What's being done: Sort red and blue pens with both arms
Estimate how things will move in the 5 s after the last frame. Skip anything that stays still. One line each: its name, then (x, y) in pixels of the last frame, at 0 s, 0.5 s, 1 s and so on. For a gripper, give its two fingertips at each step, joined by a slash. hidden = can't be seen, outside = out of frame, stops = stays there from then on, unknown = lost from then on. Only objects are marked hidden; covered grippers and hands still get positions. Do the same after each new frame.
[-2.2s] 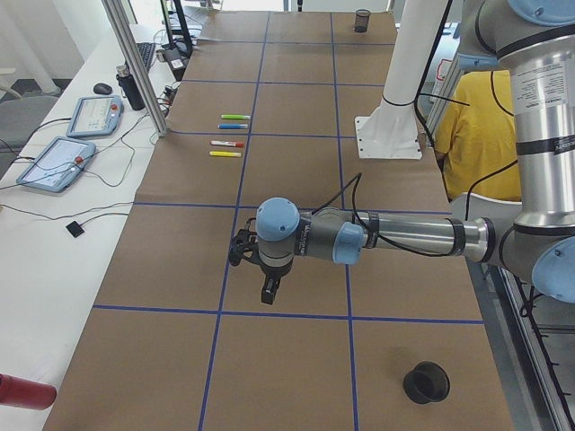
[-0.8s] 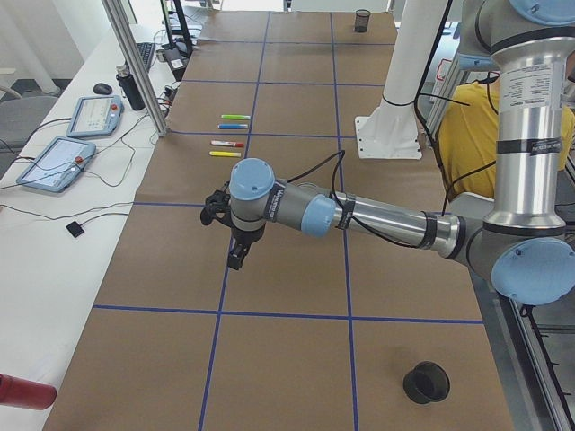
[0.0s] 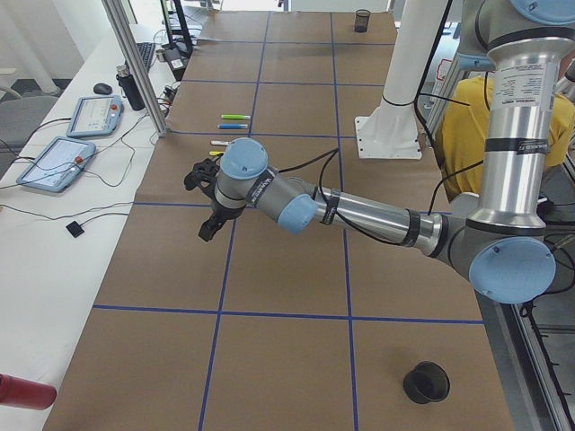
robot's left gripper: (208, 236)/(230, 214) (206, 214)/(222, 190) (214, 172)/(226, 150) (227, 148)/(236, 130) (226, 139)/(235, 123) (232, 138)/(237, 124) (235, 146)/(241, 133) (240, 145)/(242, 139) (239, 145)/(241, 139) stops

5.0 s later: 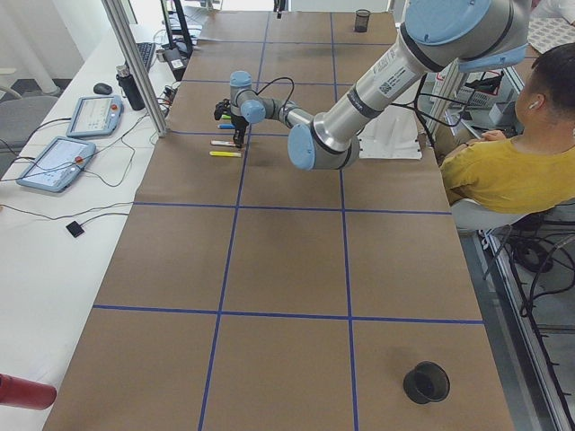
red and white marker pen: (227, 144) (227, 139) (226, 135) (230, 134) (240, 138) (250, 141) (268, 170) (290, 210) (315, 248) (357, 278) (398, 307)
robot's left gripper: (239, 149)/(241, 144) (240, 149)/(241, 145) (240, 146)/(241, 143) (241, 133)/(242, 130) (256, 131)/(258, 129) (267, 143)/(269, 140) (278, 165)/(280, 162) (299, 210)/(301, 206) (343, 261)/(342, 255) (397, 306)/(393, 300) (428, 300)/(423, 295)

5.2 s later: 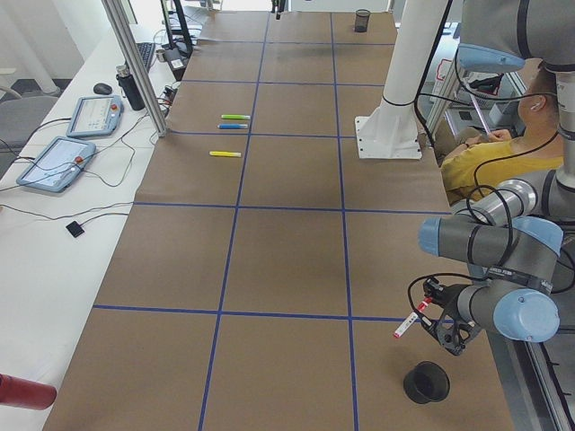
red and white marker pen: (412, 317) (417, 334) (426, 345) (438, 353) (447, 363) (447, 365) (447, 367) (447, 369) (445, 374) (440, 376) (435, 376)
robot's left gripper: (432, 300)/(427, 295) (433, 317)/(428, 313) (445, 320)/(439, 317) (454, 328)/(448, 325) (464, 338)/(458, 335) (464, 349)/(457, 346) (463, 348)/(456, 345) (461, 344)/(455, 341) (457, 347)/(450, 345) (461, 350)/(447, 346) (473, 359)/(438, 347)

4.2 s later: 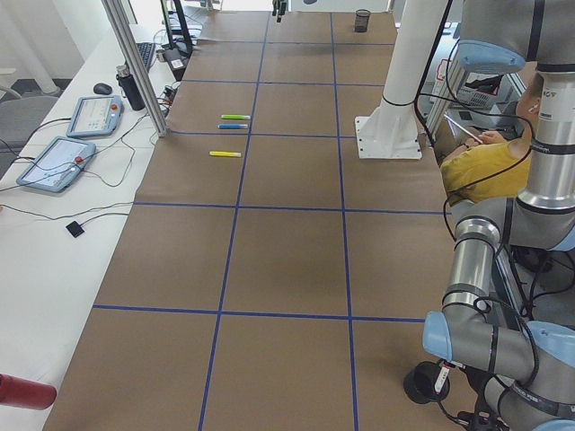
red and white marker pen: (444, 375) (438, 376) (432, 377) stops
robot's left gripper: (457, 348)/(450, 346) (467, 353)/(442, 346) (474, 362)/(438, 347) (449, 389)/(413, 359) (365, 387)/(347, 345) (288, 330)/(289, 293) (266, 302)/(270, 268) (263, 301)/(268, 266) (262, 319)/(267, 284) (261, 328)/(266, 292) (259, 327)/(264, 292)
robot's right gripper: (278, 24)/(274, 18) (278, 24)/(274, 18) (278, 24)/(274, 18) (278, 24)/(274, 18) (278, 24)/(274, 18) (274, 28)/(271, 22) (257, 52)/(257, 45) (246, 88)/(249, 79) (236, 119)/(241, 107) (237, 123)/(239, 110) (241, 123)/(242, 110)

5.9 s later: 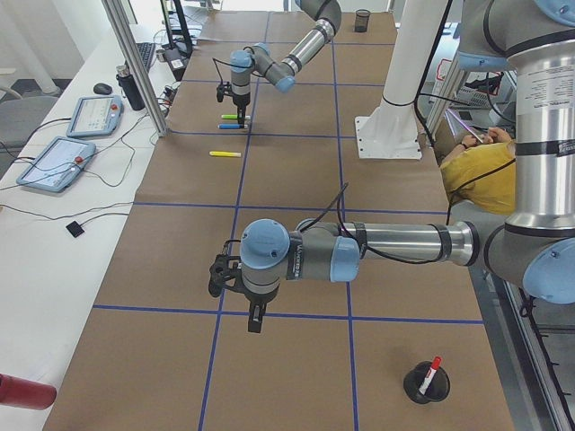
blue marker pen: (233, 127) (233, 127) (233, 127) (233, 127) (233, 114) (243, 93) (255, 70) (268, 47) (279, 28) hidden hidden
robot's left gripper: (256, 324)/(262, 289) (255, 324)/(261, 289) (255, 324)/(261, 289) (254, 324)/(261, 289) (255, 324)/(261, 289) (258, 327)/(263, 292) (257, 328)/(264, 294) (251, 320)/(259, 287) (246, 312)/(256, 281) (240, 306)/(251, 275) (238, 299)/(249, 269)
robot's right gripper: (242, 129)/(243, 122) (245, 131)/(246, 126) (245, 131)/(246, 127) (245, 130)/(246, 127) (245, 118)/(245, 116) (255, 97)/(255, 95) (268, 73)/(267, 71) (279, 48)/(278, 46) (293, 25)/(292, 23) (312, 8)/(312, 6) (336, 1)/outside

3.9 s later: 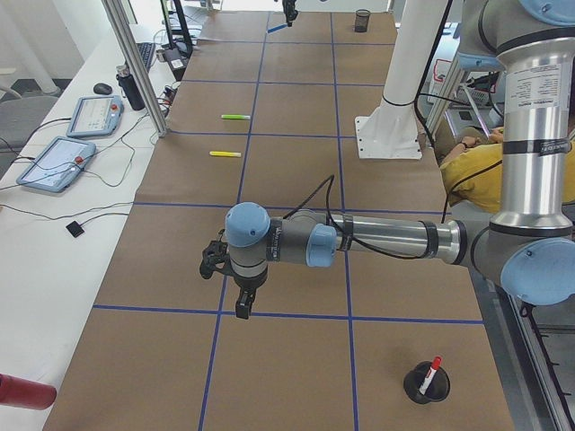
blue marker pen: (279, 28) hidden hidden hidden hidden hidden hidden (362, 5) (365, 5) stops
robot's left gripper: (246, 313)/(256, 282) (241, 307)/(252, 276) (238, 300)/(249, 270) (236, 297)/(248, 267) stops
robot's right gripper: (290, 28)/(289, 26) (309, 10)/(308, 9) (332, 1)/(332, 0) outside outside outside (362, 3)/(364, 4) (366, 6)/(368, 7) (371, 5)/(373, 5) (373, 5)/(375, 5) (375, 7)/(378, 7)

